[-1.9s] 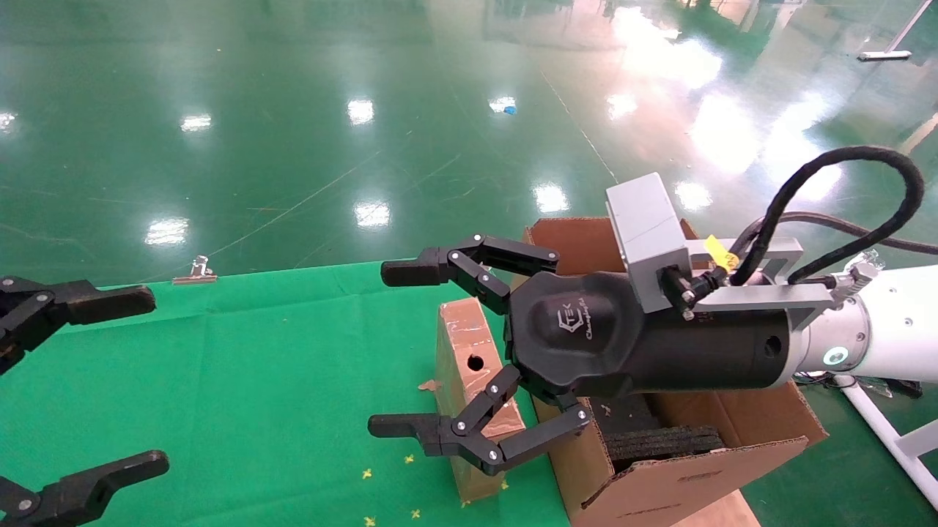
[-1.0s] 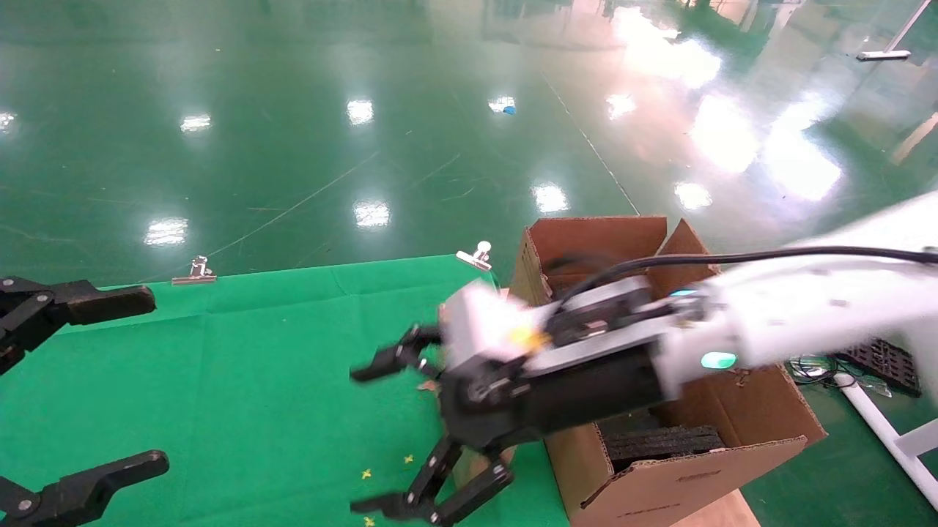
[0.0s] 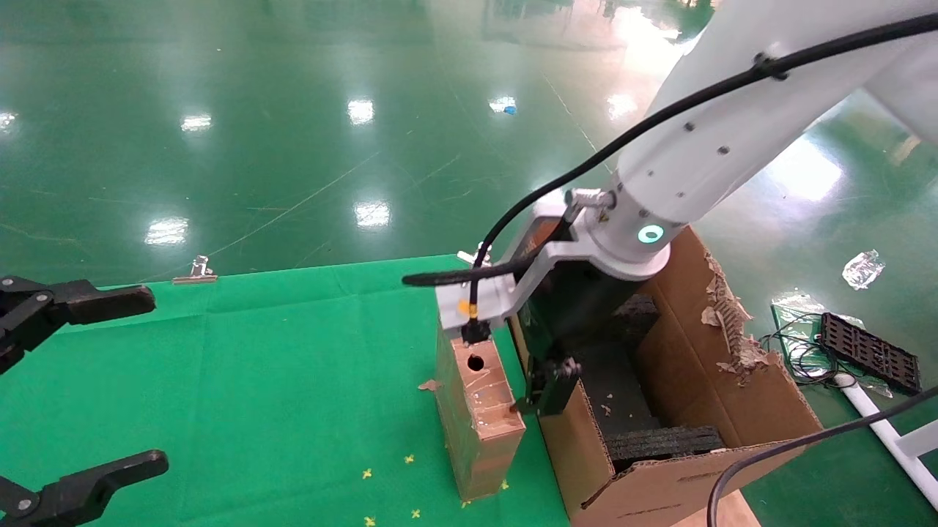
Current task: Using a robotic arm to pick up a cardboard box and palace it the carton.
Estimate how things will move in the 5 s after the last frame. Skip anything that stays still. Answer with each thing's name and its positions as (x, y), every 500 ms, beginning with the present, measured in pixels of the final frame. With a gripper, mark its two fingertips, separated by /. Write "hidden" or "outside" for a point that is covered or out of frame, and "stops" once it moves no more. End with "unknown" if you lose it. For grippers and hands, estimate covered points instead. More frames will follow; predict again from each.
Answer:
small brown cardboard box: (475, 400) (475, 400) (475, 400) (479, 399) (484, 397) (515, 369) (586, 300) (657, 232) (707, 239) (719, 315) (702, 349)
robot's left gripper: outside/(34, 370) outside/(34, 370) outside/(34, 370) outside/(34, 370) outside/(34, 371) (54, 517)/(48, 379) (75, 475)/(70, 401) (82, 445)/(80, 425) (82, 442)/(81, 427) (78, 466)/(74, 407) (59, 508)/(53, 383)
robot's right gripper: (498, 418)/(480, 348) (503, 416)/(492, 347) (469, 387)/(502, 340) (458, 398)/(498, 361) (470, 409)/(507, 370) (482, 412)/(511, 381) (489, 319)/(503, 306) (622, 164)/(633, 160) (705, 245)/(716, 243) (727, 315)/(738, 314) (708, 354)/(718, 352)

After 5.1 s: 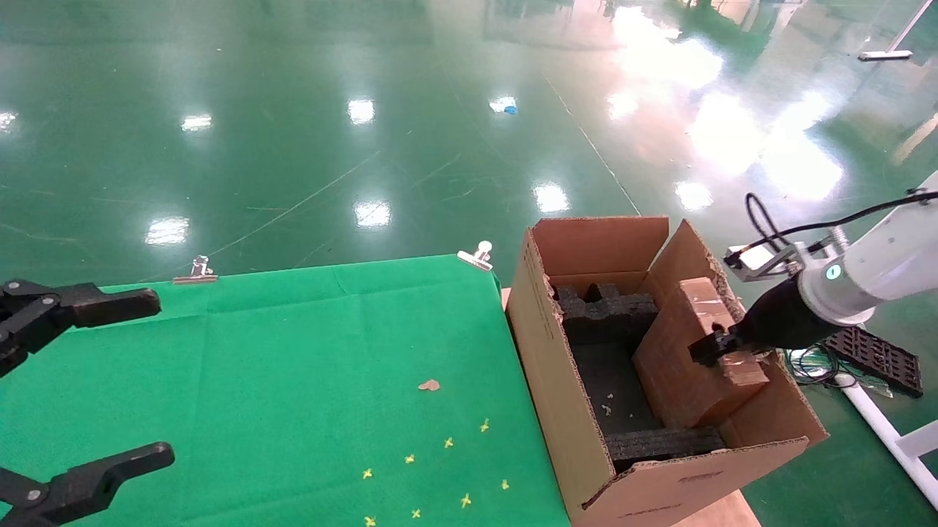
small brown cardboard box: (698, 354) (692, 359) (695, 359) (669, 389) (658, 401) stops
robot's left gripper: (54, 516)/(48, 379) outside/(35, 371) stops
robot's right gripper: (704, 357)/(714, 356) (696, 366)/(706, 365) (699, 367)/(713, 365) (684, 323)/(714, 317) (687, 201)/(733, 189) (618, 211)/(659, 193) (504, 264)/(534, 235) (433, 308)/(456, 261) (396, 364)/(409, 283) (391, 439)/(394, 314) (391, 435)/(395, 312)

